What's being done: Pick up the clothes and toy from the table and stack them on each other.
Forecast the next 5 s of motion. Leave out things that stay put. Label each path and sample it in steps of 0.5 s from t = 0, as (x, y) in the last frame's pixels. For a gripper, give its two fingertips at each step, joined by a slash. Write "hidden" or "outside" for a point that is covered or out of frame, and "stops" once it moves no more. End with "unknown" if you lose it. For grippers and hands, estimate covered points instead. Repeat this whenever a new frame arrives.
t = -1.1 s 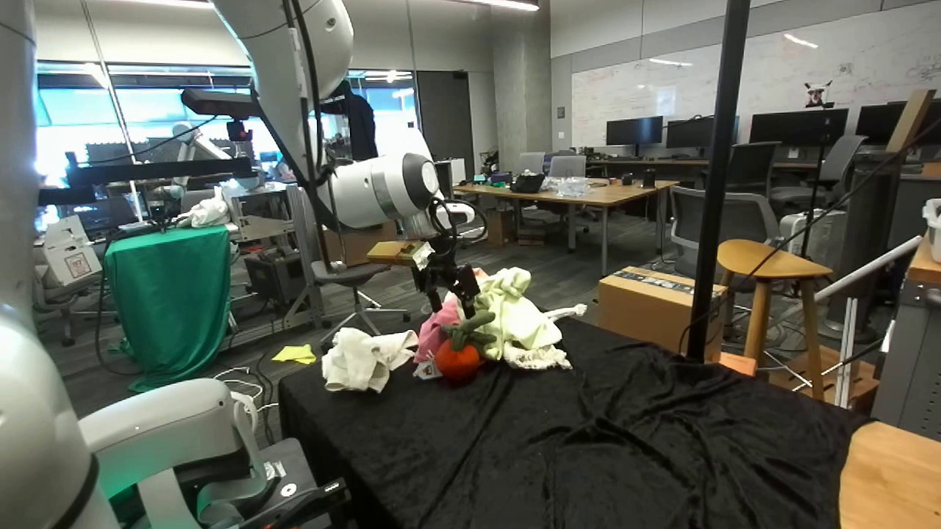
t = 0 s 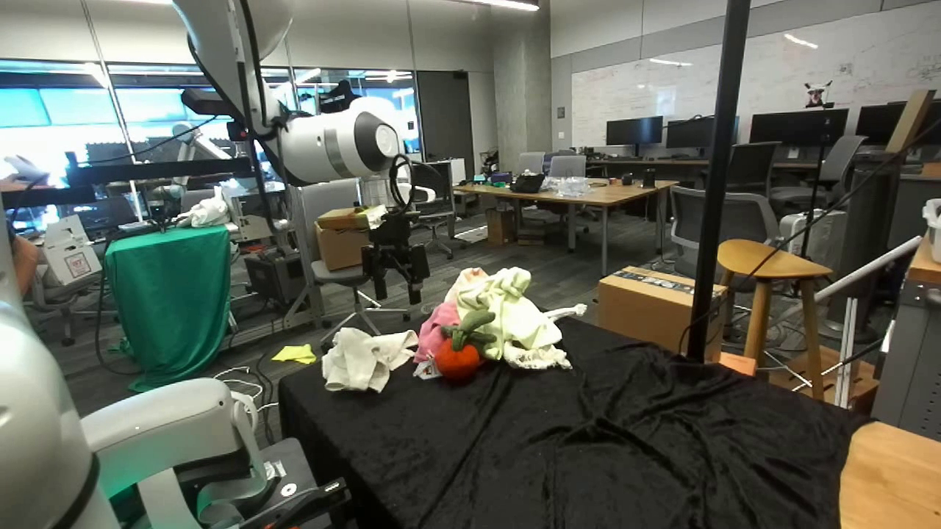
off-white towel: (365, 359) (365, 359) (365, 359) (365, 359) (365, 359) (365, 359) (365, 359) (363, 350) (379, 325) (396, 299) (423, 285)
gripper: (417, 302)/(385, 298) (380, 319)/(346, 312) (361, 333)/(321, 328) (365, 336)/(324, 332) (375, 340)/(333, 340) (375, 345)/(347, 346) (362, 344)/(358, 344) (362, 328)/(358, 328) (376, 296)/(372, 295) (414, 253)/(410, 252) (448, 226)/(445, 225)

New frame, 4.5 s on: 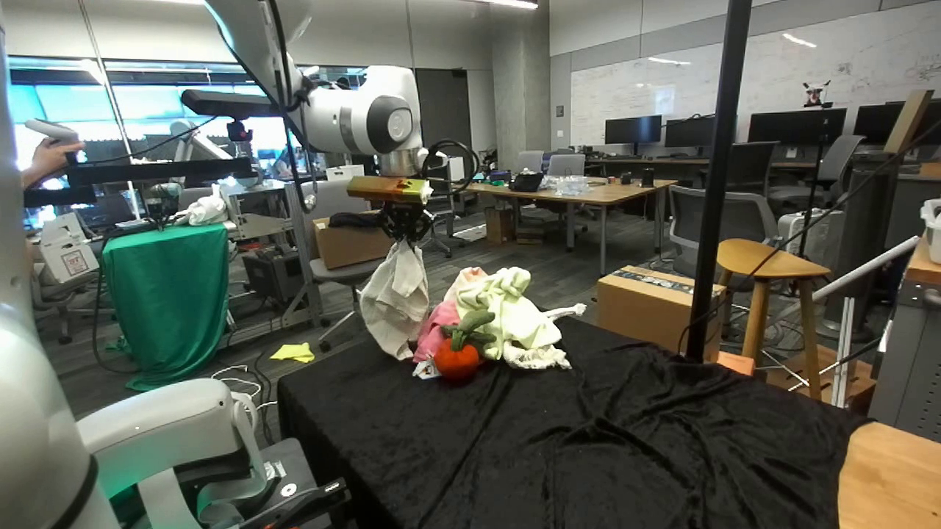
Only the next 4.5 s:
off-white towel: (394, 300) (422, 286) (449, 273) (476, 261) (485, 280) (479, 292) (473, 299) (475, 307) stops
gripper: (411, 255)/(408, 255) (446, 227)/(443, 227) (473, 204)/(470, 203) (506, 221)/(504, 220) (517, 263)/(515, 263) (489, 288)/(486, 288) (466, 304)/(458, 306) (476, 299)/(447, 304) (480, 286)/(444, 294) (454, 262)/(418, 270)

